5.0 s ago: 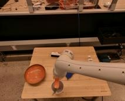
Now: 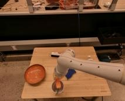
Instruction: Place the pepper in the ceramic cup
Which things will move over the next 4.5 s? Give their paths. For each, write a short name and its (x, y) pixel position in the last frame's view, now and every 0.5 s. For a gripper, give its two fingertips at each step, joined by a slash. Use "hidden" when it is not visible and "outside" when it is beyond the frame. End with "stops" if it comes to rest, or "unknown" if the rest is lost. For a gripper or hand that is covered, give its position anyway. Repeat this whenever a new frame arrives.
orange pepper: (58, 84) (58, 84) (58, 84) (58, 84) (59, 84) (61, 84) (63, 84) (61, 84) (61, 86) (61, 87)
robot's right gripper: (58, 80)/(56, 81) (58, 80)/(55, 81) (58, 80)/(55, 81) (60, 80)/(53, 82) (61, 80)/(51, 82) (62, 80)/(60, 80) (63, 79)/(62, 79) (65, 79)/(56, 79) (67, 80)/(50, 80) (66, 82)/(50, 83)

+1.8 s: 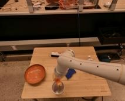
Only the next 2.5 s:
orange pepper: (58, 84) (60, 84) (63, 83) (62, 84) (61, 85) (61, 86)
robot's right gripper: (61, 80)/(51, 82) (61, 80)/(56, 81) (64, 79)/(63, 79) (64, 79)/(59, 79) (66, 80)/(52, 80) (66, 80)/(50, 81)

